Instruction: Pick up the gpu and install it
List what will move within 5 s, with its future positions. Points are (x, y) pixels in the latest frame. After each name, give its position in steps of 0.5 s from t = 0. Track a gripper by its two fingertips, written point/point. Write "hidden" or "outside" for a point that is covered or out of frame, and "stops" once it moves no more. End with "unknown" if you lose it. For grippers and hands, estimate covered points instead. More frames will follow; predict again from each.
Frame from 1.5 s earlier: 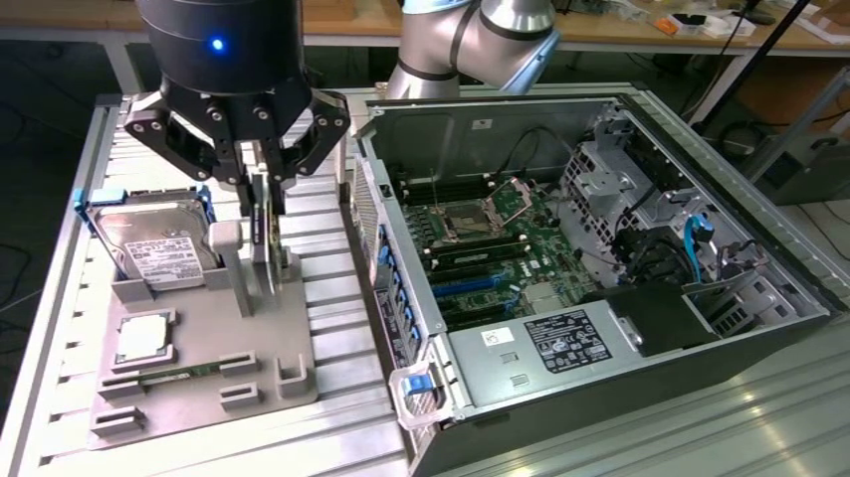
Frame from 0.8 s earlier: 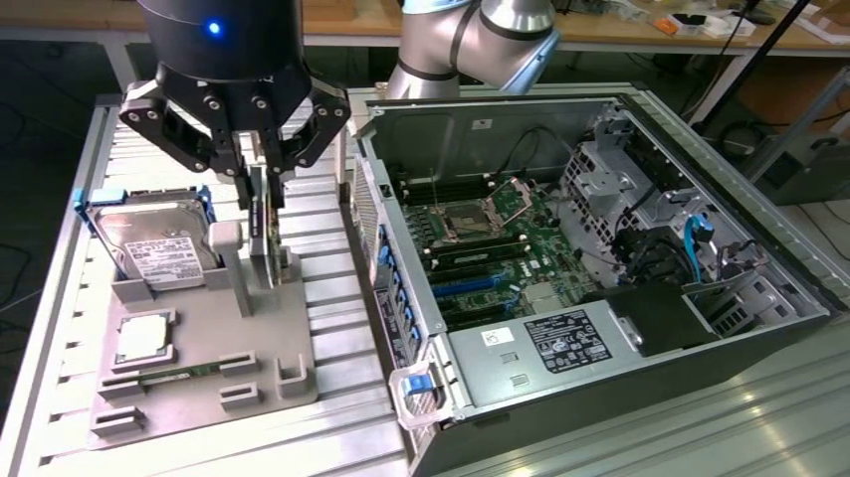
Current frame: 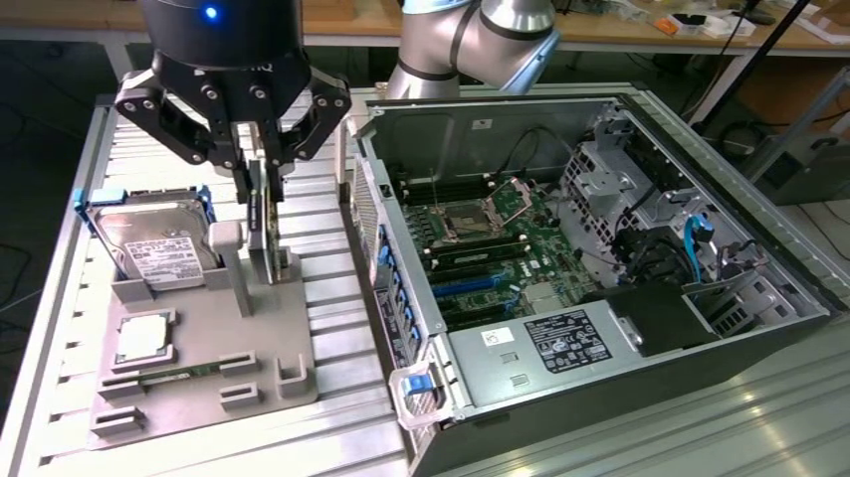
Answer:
graphics card: (262, 211) (261, 208) (260, 205) (260, 205) (260, 203) (259, 196) (258, 189) (256, 182) (255, 175) stops
black two-finger gripper: (243, 201)/(278, 200) (242, 199)/(277, 197) (242, 196)/(276, 195) (242, 195)/(276, 194) (241, 194)/(276, 193) (239, 187)/(275, 186) (238, 180)/(274, 179) (236, 173)/(273, 171) (235, 166)/(272, 165) stops

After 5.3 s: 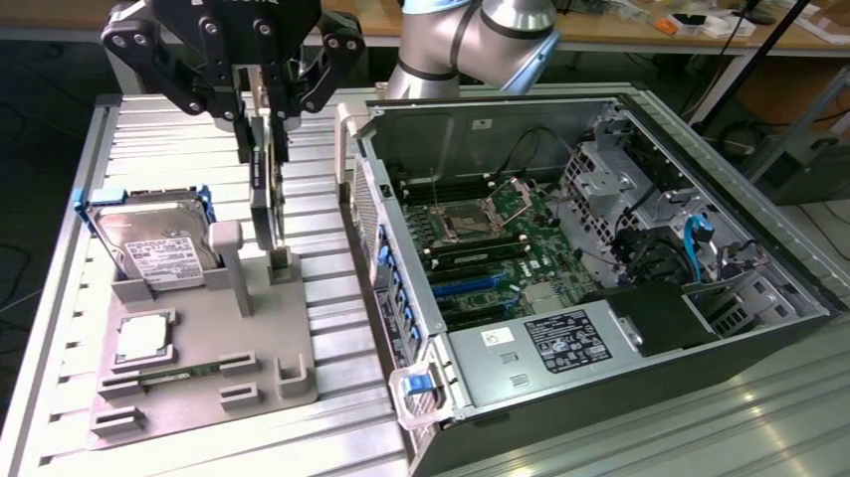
graphics card: (264, 171) (270, 170) (276, 169) (283, 169) (290, 168) (296, 167) (303, 167) (311, 166) (320, 166) (326, 165) (332, 164)
black two-finger gripper: (244, 162)/(282, 160) (250, 162)/(287, 160) (256, 162)/(293, 160) (263, 161)/(300, 160) (270, 161)/(306, 159) (276, 160)/(312, 159) (284, 160)/(319, 159) (291, 159)/(327, 158) (300, 159)/(336, 158) (307, 158)/(342, 157) (313, 158)/(348, 156)

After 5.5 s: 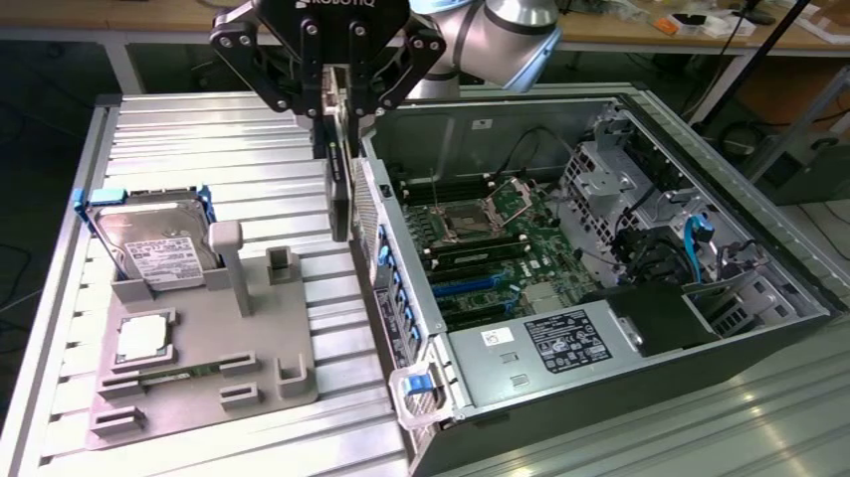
graphics card: (339, 164) (343, 164) (348, 164) (352, 163) (356, 163) (360, 162) (363, 162) (367, 162) (371, 161) (377, 161) (389, 160)
black two-finger gripper: (320, 158)/(355, 156) (325, 157)/(359, 156) (329, 157)/(363, 156) (333, 157)/(367, 155) (338, 156)/(371, 155) (341, 156)/(375, 155) (344, 156)/(378, 155) (347, 156)/(381, 154) (352, 155)/(385, 154) (359, 155)/(392, 154) (371, 154)/(403, 153)

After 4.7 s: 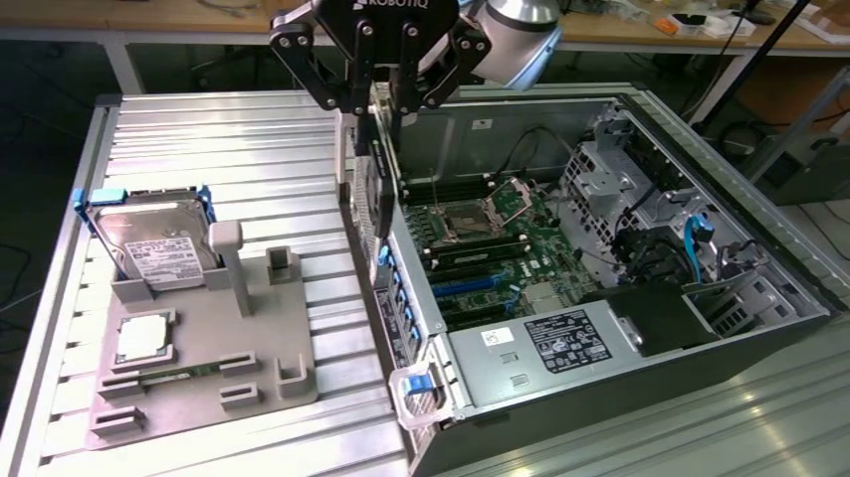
graphics card: (380, 160) (395, 160) (410, 158) (418, 158) (425, 157) (426, 156) (427, 156) (434, 156) (442, 155) (452, 154) (461, 154)
black two-finger gripper: (361, 155)/(394, 154) (377, 153)/(409, 152) (392, 153)/(424, 151) (401, 152)/(432, 150) (409, 151)/(439, 150) (410, 151)/(441, 150) (411, 151)/(442, 150) (418, 151)/(448, 149) (426, 150)/(456, 148) (437, 149)/(466, 148) (447, 148)/(476, 147)

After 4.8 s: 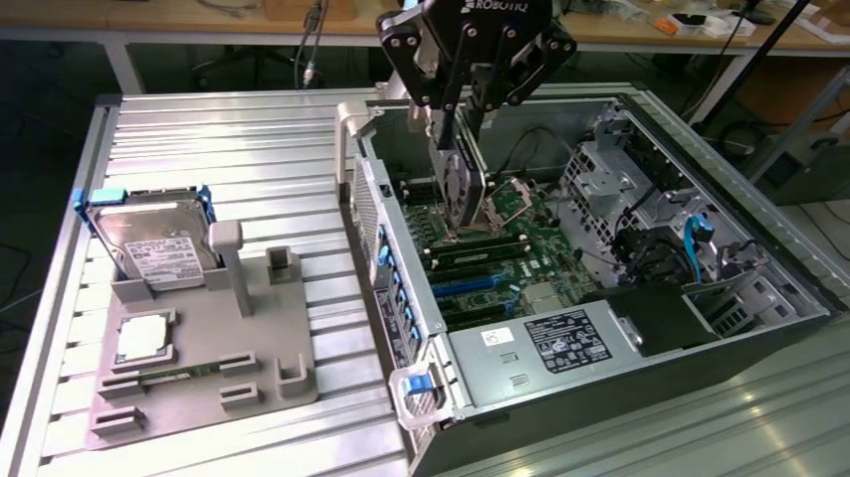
graphics card: (458, 154) (466, 154) (479, 152) (490, 151) (499, 150) (509, 149) (517, 149) (525, 148) (530, 147) stops
black two-finger gripper: (444, 148)/(473, 147) (452, 148)/(481, 147) (467, 147)/(495, 146) (478, 146)/(506, 144) (487, 146)/(515, 144) (497, 145)/(525, 144) (507, 145)/(533, 143) (515, 144)/(542, 142) (521, 143)/(547, 142) stops

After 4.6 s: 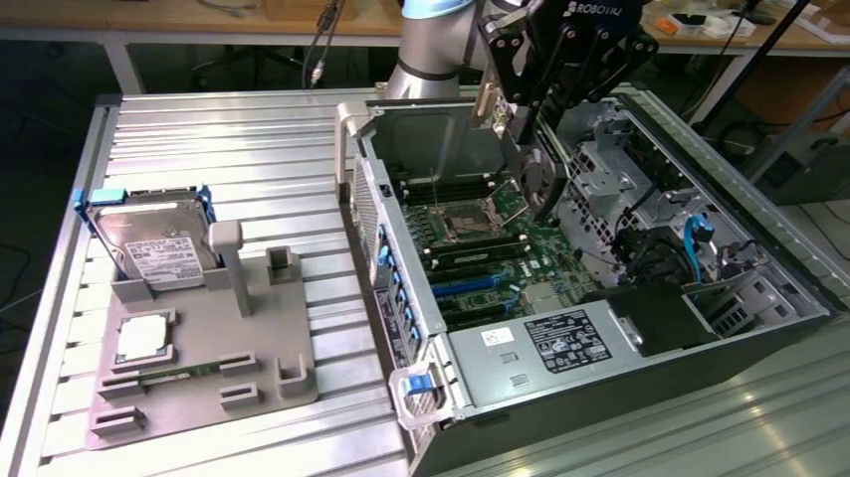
graphics card: (530, 147) (537, 146) (545, 145) (553, 144) (560, 143) stops
black two-finger gripper: (521, 143)/(547, 142) (529, 142)/(555, 141) (537, 142)/(563, 141) (545, 141)/(571, 140) (553, 141)/(579, 139) stops

